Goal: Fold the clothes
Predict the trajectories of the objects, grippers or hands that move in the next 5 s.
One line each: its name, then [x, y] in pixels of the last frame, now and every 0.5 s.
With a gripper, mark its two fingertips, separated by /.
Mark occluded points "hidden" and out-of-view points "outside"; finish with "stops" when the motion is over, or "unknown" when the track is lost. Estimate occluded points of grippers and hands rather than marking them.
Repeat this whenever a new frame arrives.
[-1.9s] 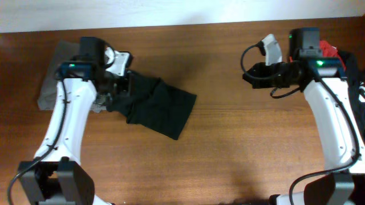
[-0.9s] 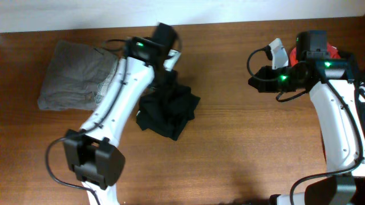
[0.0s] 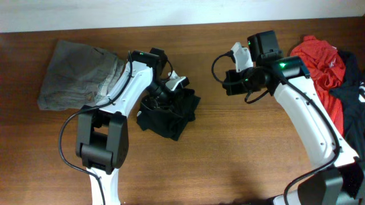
black garment: [168, 112] [168, 110] [169, 110] [169, 110] [170, 110] [170, 111] [168, 112] [172, 112] [177, 112] [182, 113] [184, 114]
robot's left gripper: [182, 116]/[182, 116] [144, 85]/[145, 85] [142, 86]/[143, 86] [141, 87]/[143, 87] [140, 87]/[143, 87] [140, 87]/[143, 87] [140, 87]/[143, 88] [139, 87]/[145, 88] [144, 89]/[146, 89] [138, 97]/[150, 97] [170, 122]/[170, 122]
robot's right gripper: [225, 85]/[225, 85] [182, 102]/[183, 101] [172, 95]/[173, 95] [210, 110]/[210, 110] [180, 108]/[185, 105] [170, 106]/[172, 104] [178, 118]/[179, 117] [208, 125]/[213, 122] [176, 96]/[176, 96] [191, 116]/[192, 116] [192, 89]/[192, 89]

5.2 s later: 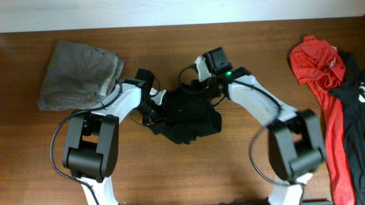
black garment: [184, 114] [180, 112] [178, 111] [177, 112] [179, 112] [168, 89] [112, 46] [80, 43] [82, 69] [79, 72] [78, 73]
folded grey garment: [79, 77] [79, 77] [79, 77] [79, 77] [79, 77] [79, 77] [79, 77] [81, 79] [83, 83] [83, 87] [83, 87]
robot's left gripper: [171, 125]/[171, 125] [161, 99]/[163, 99] [130, 104]/[149, 97] [136, 105]/[155, 99] [169, 108]/[178, 105] [163, 105]/[164, 104] [114, 33]/[116, 31] [63, 46]/[63, 43] [76, 90]/[77, 80] [43, 85]/[54, 59] [43, 89]/[88, 102]
robot's right gripper: [191, 96]/[191, 96] [197, 127]/[197, 127] [199, 99]/[199, 99] [188, 107]/[188, 107] [190, 109]/[190, 109] [210, 99]/[210, 99] [227, 85]/[227, 85] [229, 88]/[229, 88] [229, 88]/[229, 88] [229, 89]/[229, 89] [264, 72]/[286, 64]

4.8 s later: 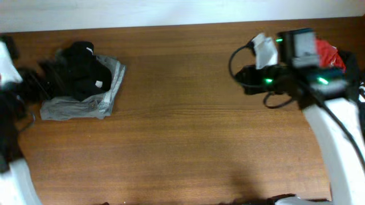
robot's left gripper: [33, 77]/[68, 71] [63, 98]/[105, 118] [68, 100]/[108, 122] [71, 104]/[110, 126] [71, 104]/[110, 126] [71, 104]/[110, 126] [75, 104]/[114, 127] [102, 103]/[136, 121] [101, 126]/[133, 133] [104, 130]/[134, 135] [104, 130]/[134, 135]
robot's right gripper: [239, 75]/[242, 74] [284, 109]/[330, 93] [287, 128]/[332, 113] [278, 121]/[320, 112] [254, 130]/[286, 124] [243, 129]/[272, 120] stops

